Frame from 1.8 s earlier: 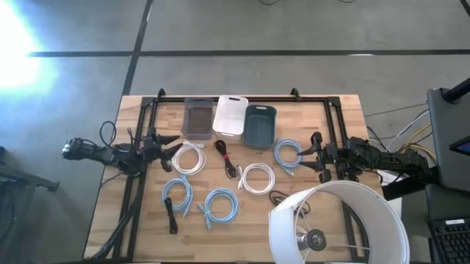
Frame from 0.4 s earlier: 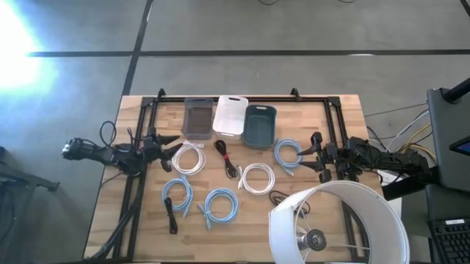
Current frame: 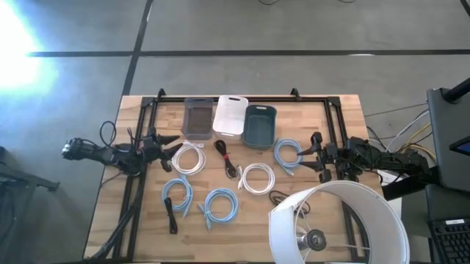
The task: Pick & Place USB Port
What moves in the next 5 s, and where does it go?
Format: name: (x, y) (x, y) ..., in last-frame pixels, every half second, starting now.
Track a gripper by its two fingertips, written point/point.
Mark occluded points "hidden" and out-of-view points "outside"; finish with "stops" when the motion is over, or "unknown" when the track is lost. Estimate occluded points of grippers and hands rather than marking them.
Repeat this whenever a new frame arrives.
robot's left gripper: (180, 138)/(183, 144) (180, 138)/(183, 144) (180, 138)/(183, 144) (179, 136)/(182, 143) (179, 136)/(181, 141) (179, 136)/(181, 141) (179, 138)/(180, 143) (182, 139)/(183, 144) (171, 161)/(175, 166) (169, 192)/(175, 196) (165, 207)/(172, 211)

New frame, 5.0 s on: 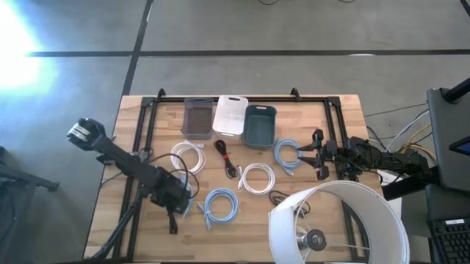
black bundled cable: (171, 216) (167, 217) (172, 211) (184, 203) hidden hidden hidden (195, 121) stops
robot's left gripper: (165, 207)/(172, 211) (165, 209)/(170, 212) (172, 212)/(173, 213) (202, 174)/(204, 176) (206, 126)/(208, 127) (190, 106)/(192, 107) (196, 115)/(198, 116) (197, 115)/(199, 116) (193, 113)/(199, 116) (203, 110)/(209, 112) (214, 132)/(220, 134)
robot's right gripper: (298, 157)/(297, 150) (298, 157)/(297, 150) (298, 157)/(297, 150) (299, 155)/(299, 148) (300, 154)/(300, 147) (300, 154)/(300, 147) (297, 148)/(298, 141) (292, 150)/(292, 143) stops

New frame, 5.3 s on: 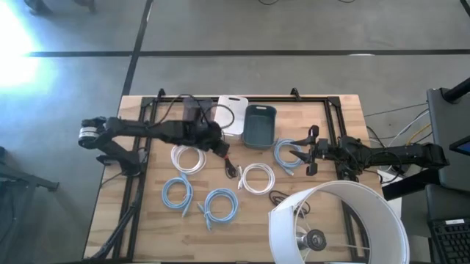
black cable with red tie: (225, 159) (225, 159) (225, 159) (225, 159) (226, 163) (225, 171) (223, 174) (222, 177) (222, 174) (219, 162) (215, 147)
robot's left gripper: (217, 142)/(223, 145) (219, 152)/(225, 153) (218, 155)/(224, 156) (230, 159)/(236, 160) (229, 162)/(234, 164) (225, 178)/(229, 181) (216, 164)/(221, 168) (220, 168)/(225, 171) (222, 166)/(226, 169) (225, 164)/(226, 165) (220, 144)/(222, 145)

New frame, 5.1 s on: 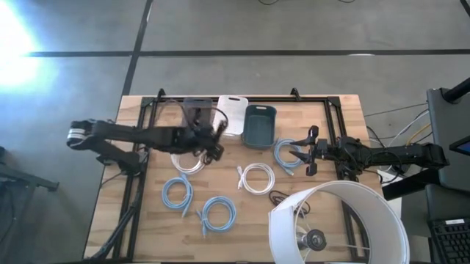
black cable with red tie: (214, 144) (196, 114) (198, 117) stops
robot's left gripper: (216, 137)/(218, 138) (195, 107)/(198, 108) (198, 106)/(200, 106) (199, 112)/(202, 114) (201, 111)/(205, 113) (207, 110)/(211, 112) (216, 130)/(219, 134) stops
robot's right gripper: (289, 151)/(290, 144) (289, 151)/(290, 144) (289, 151)/(290, 144) (289, 151)/(290, 144) (289, 151)/(290, 144) (289, 151)/(290, 144) (290, 159)/(289, 153) (286, 162)/(285, 156) (281, 171)/(281, 164) (280, 194)/(281, 188) (283, 201)/(283, 196)

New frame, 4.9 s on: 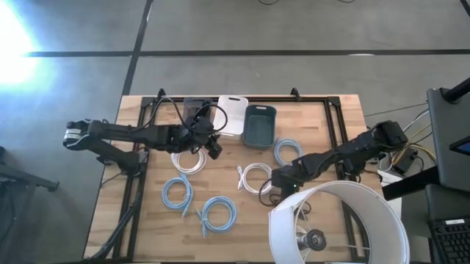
thin black looped cable: (290, 205) (293, 207) (294, 208) (294, 210) (295, 210) (290, 210) (284, 210) (271, 196) (257, 177) (246, 180) (240, 175)
robot's left gripper: (215, 130)/(219, 134) (215, 130)/(219, 134) (215, 130)/(219, 134) (215, 129)/(219, 133) (215, 129)/(219, 133) (215, 129)/(219, 133) (215, 129)/(219, 133) (219, 140)/(221, 145) (229, 156)/(230, 162) (230, 161)/(231, 167) (230, 163)/(230, 169)
robot's right gripper: (282, 200)/(282, 194) (285, 200)/(285, 195) (287, 205)/(288, 200) (288, 208)/(288, 204) (290, 215)/(290, 211) (288, 215)/(287, 212) (281, 211)/(281, 210) (265, 193)/(265, 192) (250, 175)/(249, 175) (239, 180)/(239, 179) (237, 169)/(237, 168)

